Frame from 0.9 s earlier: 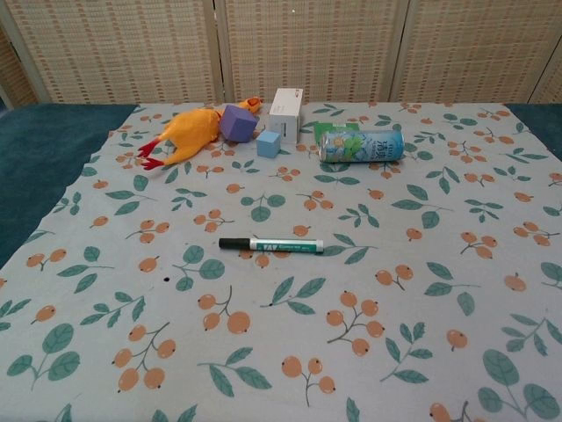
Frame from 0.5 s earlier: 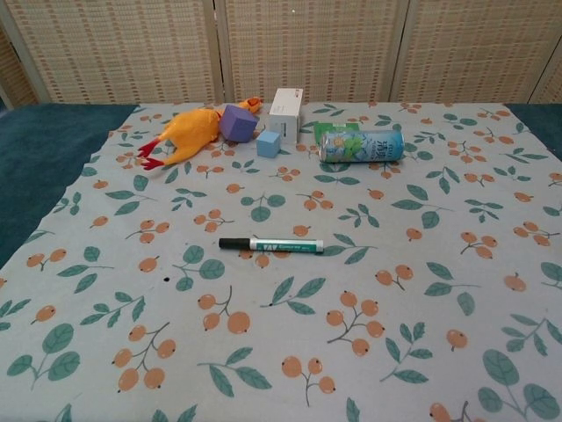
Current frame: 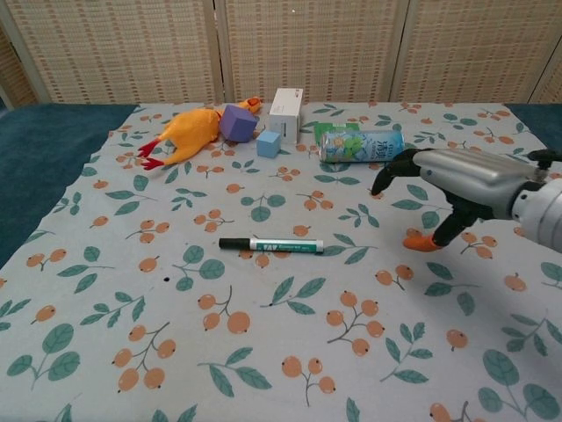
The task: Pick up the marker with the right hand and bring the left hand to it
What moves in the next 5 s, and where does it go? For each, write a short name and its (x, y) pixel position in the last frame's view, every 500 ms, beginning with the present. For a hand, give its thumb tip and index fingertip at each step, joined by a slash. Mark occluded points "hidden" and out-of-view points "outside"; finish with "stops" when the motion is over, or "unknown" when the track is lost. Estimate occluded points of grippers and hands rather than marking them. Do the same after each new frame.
green and white marker: (280, 245) (280, 245) (280, 245) (278, 251) (280, 249) (283, 240) (290, 211) (285, 189) (279, 166) (252, 150) (238, 155)
black marker cap: (234, 244) (234, 244) (234, 244) (232, 246) (235, 250) (237, 239) (241, 206) (236, 175) (240, 140) (213, 123) (197, 126)
left robot hand: outside outside outside outside outside outside outside (45, 205)/(92, 137) (76, 150)/(110, 91) (106, 134)/(132, 83) (137, 141)/(158, 108)
right robot hand: (404, 243)/(373, 193) (319, 249)/(306, 221) (294, 251)/(282, 229) (284, 258)/(278, 241) (287, 257)/(282, 240) (289, 249)/(286, 232) (295, 222)/(292, 204) (289, 200)/(287, 182) (281, 179)/(285, 163) (255, 165)/(260, 148) (240, 168)/(246, 151)

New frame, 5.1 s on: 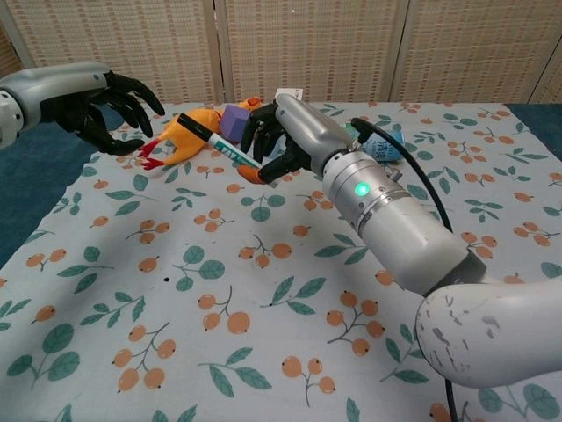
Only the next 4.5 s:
green and white marker: (236, 156) (228, 164) (219, 166) (217, 167) (221, 171) (262, 181) (280, 213) (288, 219) (289, 215) (289, 215)
black marker cap: (195, 127) (187, 136) (178, 136) (176, 136) (162, 128) (141, 148) (149, 195) (206, 216) (242, 216) (242, 216)
left robot hand: (143, 142)/(163, 113) (164, 138)/(181, 118) (177, 139)/(190, 124) (182, 137)/(185, 132) (172, 127)/(176, 121) (151, 139)/(151, 133) (158, 189)/(174, 151) (146, 208)/(174, 150) outside outside
right robot hand: (238, 170)/(244, 152) (230, 178)/(236, 160) (220, 180)/(226, 162) (217, 181)/(223, 164) (223, 185)/(230, 167) (264, 194)/(268, 177) (291, 222)/(274, 175) (347, 214)/(320, 140) outside outside

